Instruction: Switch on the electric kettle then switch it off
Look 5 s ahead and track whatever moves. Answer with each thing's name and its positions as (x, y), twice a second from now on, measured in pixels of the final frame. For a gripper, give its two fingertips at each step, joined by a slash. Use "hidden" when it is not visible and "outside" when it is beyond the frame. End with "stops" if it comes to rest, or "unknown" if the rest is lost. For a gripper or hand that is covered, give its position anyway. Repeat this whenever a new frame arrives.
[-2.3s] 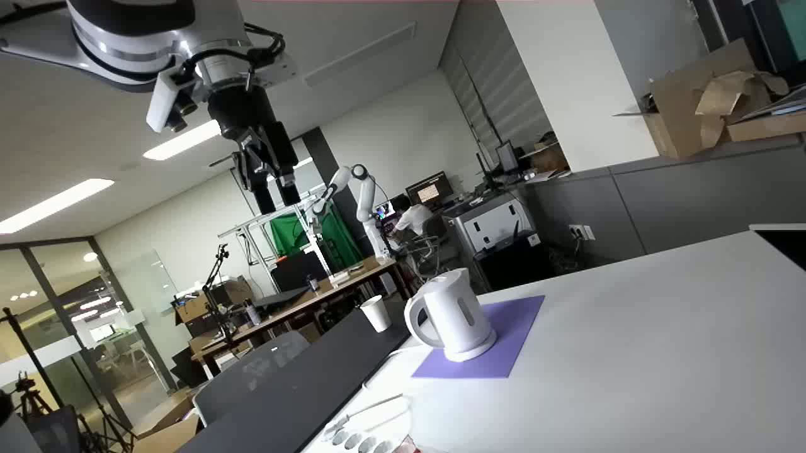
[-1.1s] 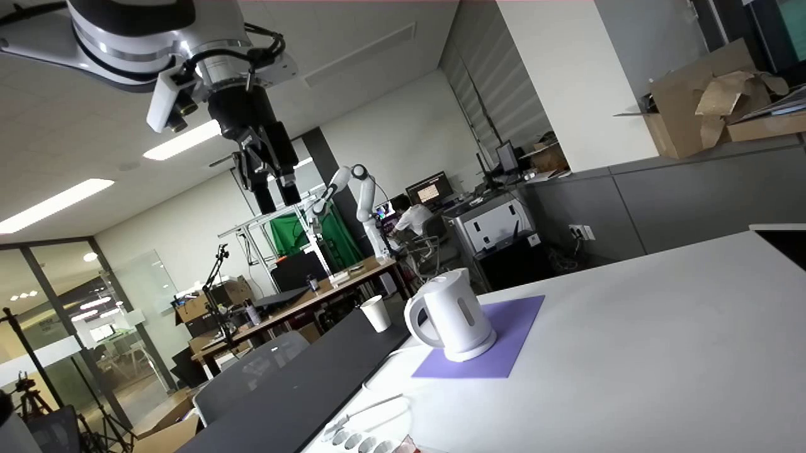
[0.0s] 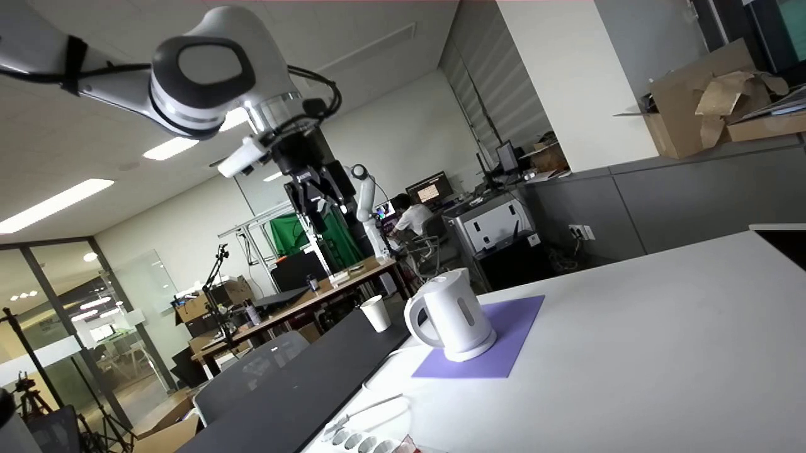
gripper: (353, 225)/(325, 231) (374, 270)/(360, 272) (384, 284)/(383, 284) (394, 290)/(394, 290) (394, 291)/(393, 291) (400, 291)/(400, 291) (407, 295)/(406, 295) (410, 297)/(409, 297) (412, 297)/(412, 297) (412, 296)/(412, 296) (411, 286)/(411, 286)

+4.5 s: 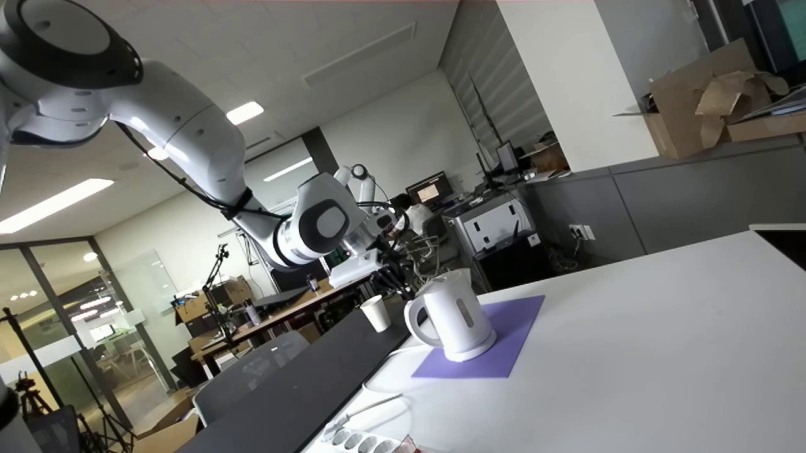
gripper: (412, 296)/(412, 296) (410, 284)/(410, 284) (389, 271)/(388, 271) (404, 262)/(404, 262) (407, 261)/(407, 261) (402, 268)/(401, 268) (395, 285)/(395, 286) (400, 300)/(399, 300) (402, 303)/(401, 303) stops

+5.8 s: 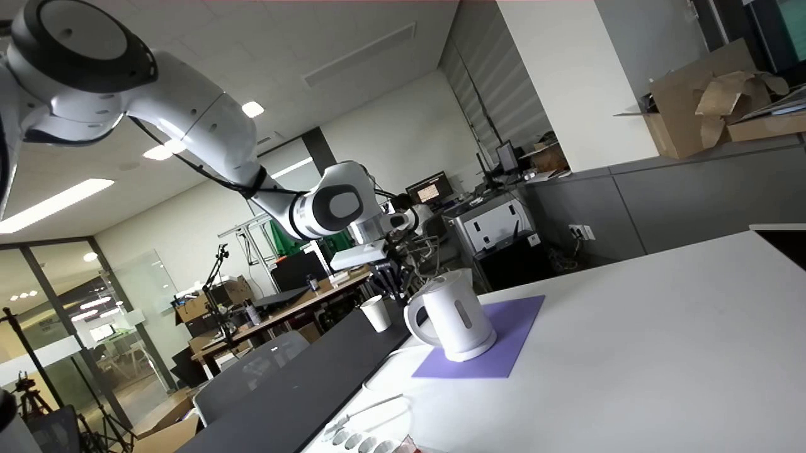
gripper: (404, 306)/(404, 306) (403, 305)/(403, 305) (404, 304)/(403, 304) (403, 304)/(403, 304) (402, 306)/(402, 306) (402, 305)/(402, 306) (405, 301)/(405, 302) (404, 290)/(404, 290) (393, 278)/(393, 278) (390, 271)/(390, 271) (391, 267)/(391, 267)

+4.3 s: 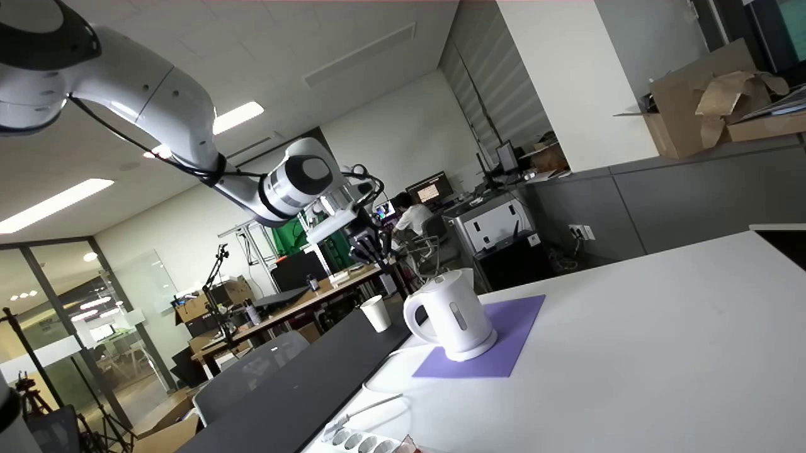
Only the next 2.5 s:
gripper: (390, 272)/(390, 272) (391, 271)/(391, 271) (396, 253)/(396, 253) (404, 241)/(397, 246) (411, 232)/(392, 246) (413, 229)/(388, 246)

